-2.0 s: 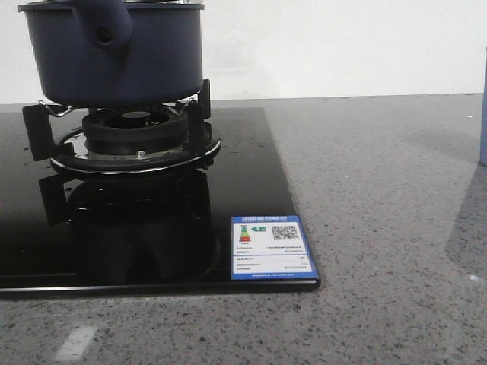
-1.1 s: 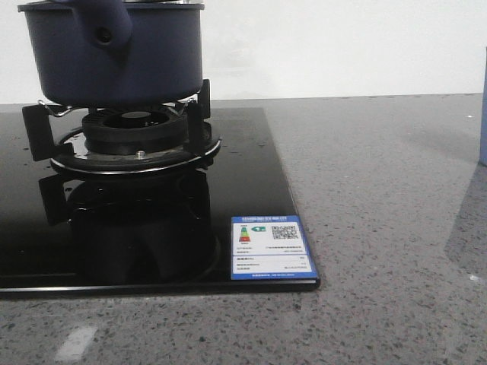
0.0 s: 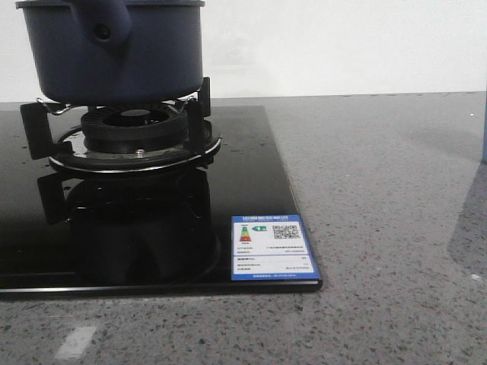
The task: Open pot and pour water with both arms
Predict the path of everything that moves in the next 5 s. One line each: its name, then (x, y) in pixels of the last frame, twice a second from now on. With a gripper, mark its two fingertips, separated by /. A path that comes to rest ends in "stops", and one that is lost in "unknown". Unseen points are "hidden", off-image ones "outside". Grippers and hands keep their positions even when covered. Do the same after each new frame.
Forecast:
light blue ribbed cup: (485, 125) (485, 129) hidden (485, 141) (485, 129) (485, 129) (485, 129) hidden hidden hidden hidden

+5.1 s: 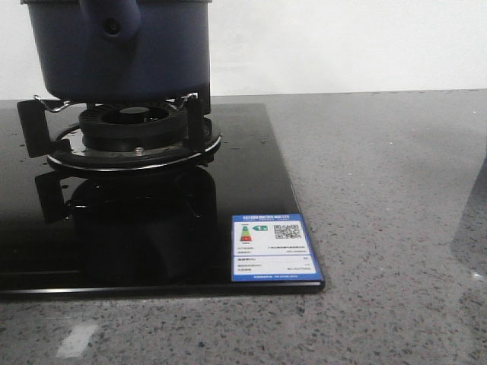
right gripper: outside outside (471, 71)/(484, 67) (456, 94)/(476, 84) outside outside outside outside outside outside outside

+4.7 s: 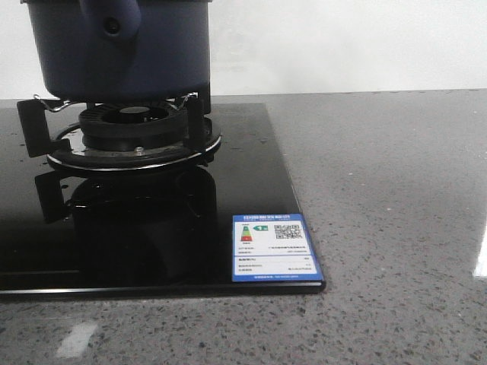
light blue ribbed cup: hidden hidden hidden hidden hidden hidden (357, 26) (355, 56) (358, 84) (371, 94) (371, 94)
right gripper: outside outside outside outside outside outside (316, 26)/(341, 17) (314, 64)/(337, 51) (313, 86)/(336, 72) outside outside

